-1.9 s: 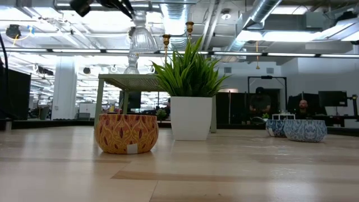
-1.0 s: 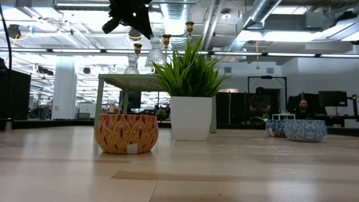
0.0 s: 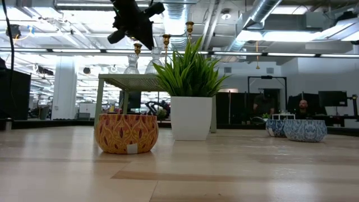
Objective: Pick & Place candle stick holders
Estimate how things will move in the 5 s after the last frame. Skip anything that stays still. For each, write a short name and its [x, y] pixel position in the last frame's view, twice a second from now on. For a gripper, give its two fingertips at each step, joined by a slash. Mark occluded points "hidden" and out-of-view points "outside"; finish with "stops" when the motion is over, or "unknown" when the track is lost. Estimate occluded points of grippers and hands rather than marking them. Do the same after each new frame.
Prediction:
clear glass candlestick holder: [156, 62] [160, 63] [160, 63] [160, 63] [160, 63] [160, 64] [161, 64] stops
robot's left gripper: [152, 50]/[153, 50] [157, 52]/[157, 52] [156, 52]/[157, 51] [156, 52]/[157, 51] [156, 52]/[157, 51] [156, 52]/[157, 52] [158, 54]/[158, 53] [158, 54]/[160, 52] [154, 50]/[159, 45] [144, 1]/outside outside
robot's right gripper: outside outside outside outside outside outside outside outside outside outside [182, 15]/[182, 15]

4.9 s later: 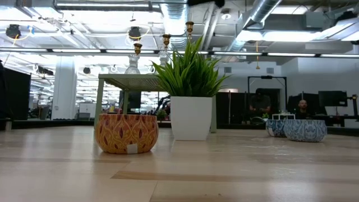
robot's right gripper: [187, 4]/[187, 4] [167, 58]/[167, 58] [168, 64]/[168, 64] [167, 65]/[167, 65] [168, 64]/[168, 64] [162, 69]/[162, 69] [165, 71]/[165, 71] [180, 34]/[180, 34] outside outside outside

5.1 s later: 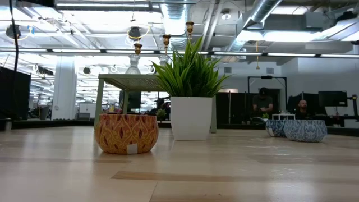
clear glass candlestick holder: hidden hidden hidden hidden hidden hidden hidden hidden [169, 20] [176, 36] [180, 50]
robot's left gripper: outside outside outside outside outside outside outside outside [157, 13]/[158, 12] [174, 38]/[175, 37] [172, 44]/[173, 43]
robot's right gripper: outside outside outside outside outside outside outside [251, 0]/[251, 0] [248, 3]/[248, 3] outside outside

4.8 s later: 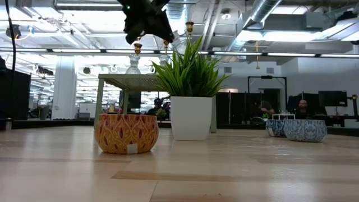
clear glass candlestick holder: [180, 45] [180, 57] [181, 58] [181, 60] [181, 61] [180, 61] [180, 61] [180, 61] hidden hidden hidden
robot's left gripper: [173, 41]/[173, 40] [177, 52]/[178, 51] [177, 51]/[178, 49] [176, 51]/[178, 48] [185, 17]/[187, 13] outside outside outside stops
robot's right gripper: outside outside outside outside [213, 9]/[214, 13] [168, 33]/[174, 37] [172, 39]/[179, 42] [176, 44]/[182, 47] [180, 49]/[186, 52] [188, 56]/[195, 56] [195, 55]/[202, 56]

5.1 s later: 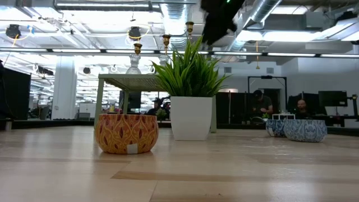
dark blue patterned bowl: [279, 128] [279, 128] [279, 128] [279, 128] [279, 128] [279, 128] [279, 123] [255, 101] [221, 76] [196, 59] [200, 66]
robot's right gripper: [200, 44]/[206, 46] [259, 26]/[262, 34] [289, 64]/[294, 67] [274, 106]/[280, 109] [278, 124]/[281, 125] [279, 124]/[280, 125] [278, 123]/[278, 123] [258, 75]/[258, 75] [209, 45]/[209, 45] [195, 61]/[195, 61] [197, 64]/[197, 64]

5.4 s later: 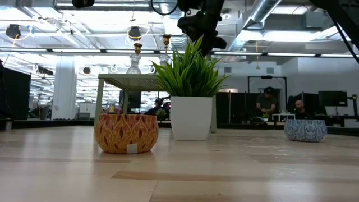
robot's left gripper: outside outside outside outside outside outside [99, 66]/[109, 54] [114, 65]/[126, 50] [107, 61]/[121, 45] [105, 60]/[118, 43] [105, 53]/[116, 35]
robot's right gripper: [195, 64]/[195, 64] [196, 64]/[196, 64] [197, 67]/[197, 67] [195, 69]/[195, 69] [195, 65]/[198, 66] [230, 23]/[235, 29] [273, 42]/[280, 46] [291, 88]/[295, 92] [297, 116]/[296, 118] [302, 128]/[301, 128] [290, 114]/[290, 114]

